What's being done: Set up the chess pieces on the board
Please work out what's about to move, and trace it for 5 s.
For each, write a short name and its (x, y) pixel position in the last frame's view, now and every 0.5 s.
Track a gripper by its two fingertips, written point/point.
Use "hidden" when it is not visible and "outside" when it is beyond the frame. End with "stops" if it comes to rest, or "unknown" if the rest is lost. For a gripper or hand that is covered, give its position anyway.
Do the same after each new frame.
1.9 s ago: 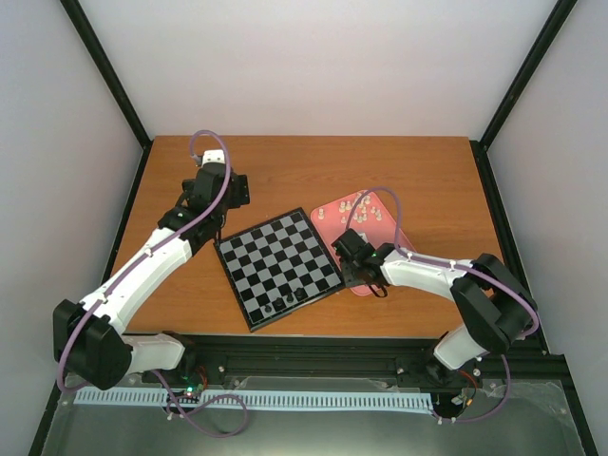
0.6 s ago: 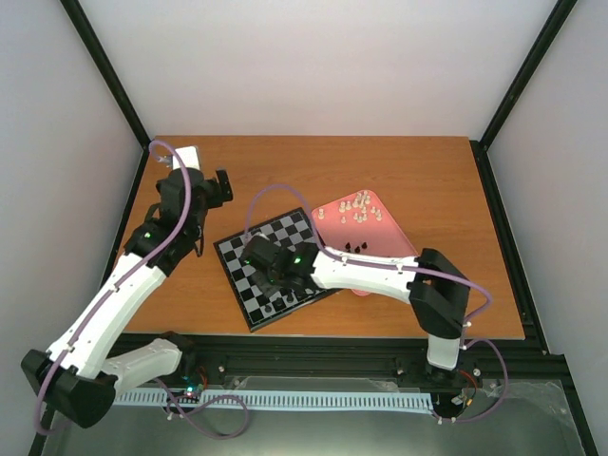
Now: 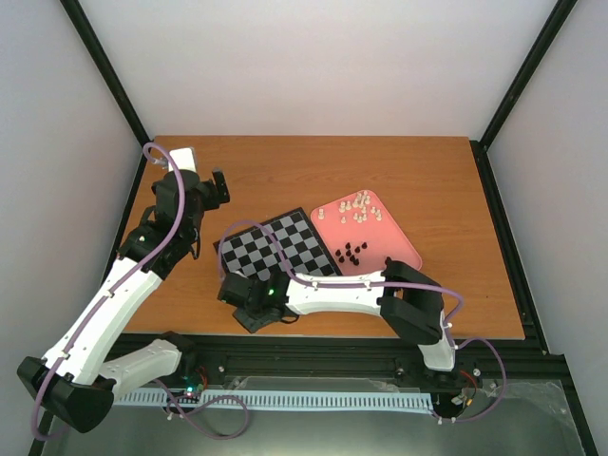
left gripper: (160, 189)/(219, 176) (160, 189)/(219, 176) (160, 189)/(219, 176) (161, 189)/(220, 176) (164, 188)/(223, 177) (167, 187)/(225, 177) (178, 185)/(234, 178) (195, 181)/(248, 178) stops
right gripper: (257, 317)/(254, 312) (258, 318)/(253, 311) (258, 318)/(253, 311) (272, 310)/(267, 302) (295, 297)/(291, 288) (319, 283)/(315, 274) (347, 275)/(344, 265) (378, 269)/(377, 260) (385, 275)/(384, 265) stops

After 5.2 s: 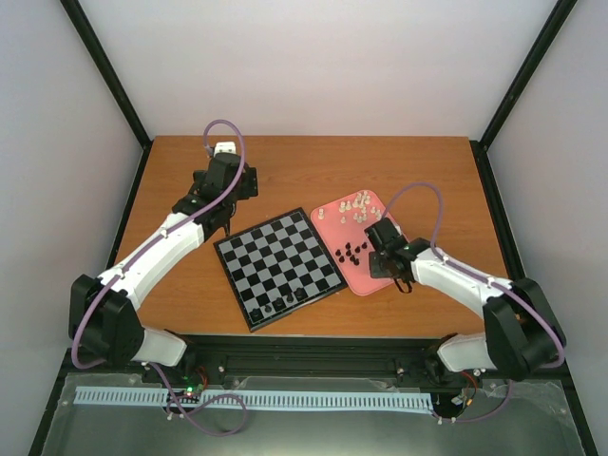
right gripper: (385, 274)/(384, 268) (353, 266)/(351, 260) (339, 274)/(336, 268) (325, 282)/(322, 276) (324, 284)/(321, 278) (330, 282)/(327, 276) (333, 281)/(330, 274) (333, 281)/(330, 274) (335, 281)/(331, 272) (374, 274)/(373, 265) (392, 273)/(391, 264)

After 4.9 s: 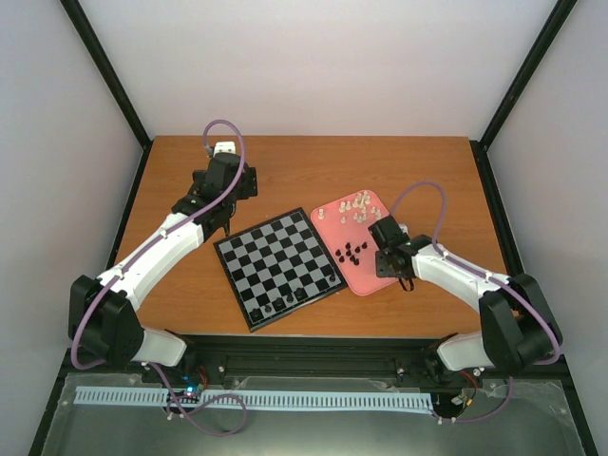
right gripper: (391, 274)/(390, 264) (393, 271)/(393, 264) (394, 269)/(394, 263) (383, 270)/(382, 265) (340, 279)/(338, 273) (314, 286)/(312, 281) stops

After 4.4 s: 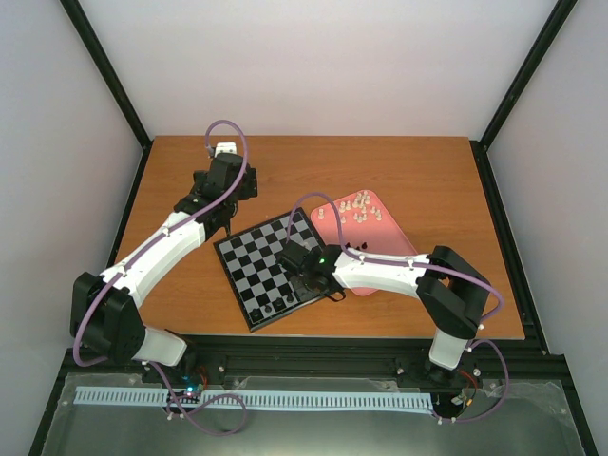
right gripper: (312, 292)/(307, 284) (313, 290)/(309, 282) (314, 288)/(311, 279) (379, 273)/(378, 263) (389, 266)/(388, 257) (389, 264)/(389, 258) (373, 263)/(372, 257) (348, 265)/(346, 259) (324, 282)/(321, 277) stops

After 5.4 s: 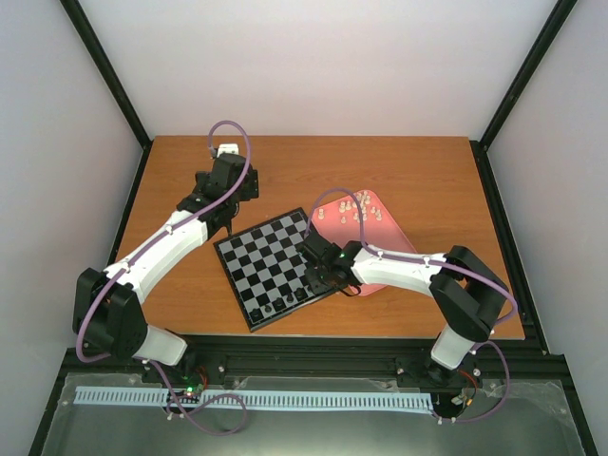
right gripper: (322, 286)/(319, 280) (322, 286)/(319, 280) (323, 286)/(319, 279) (325, 283)/(322, 275) (351, 266)/(349, 257) (366, 255)/(365, 246) (365, 252)/(365, 245) (365, 249)/(365, 243) (352, 252)/(351, 246) (333, 265)/(330, 259) (328, 271)/(325, 265)

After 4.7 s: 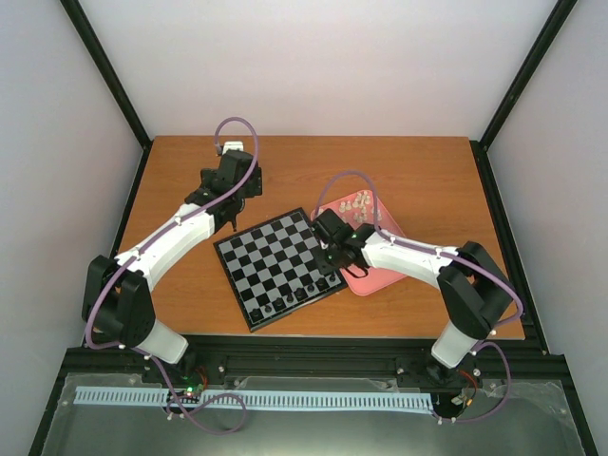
right gripper: (328, 270)/(325, 264) (328, 271)/(325, 265) (329, 273)/(325, 266) (335, 267)/(332, 260) (348, 260)/(346, 252) (358, 264)/(357, 255) (358, 265)/(356, 258) (357, 264)/(355, 258) (359, 261)/(357, 255) (334, 267)/(331, 261) (319, 274)/(316, 268)

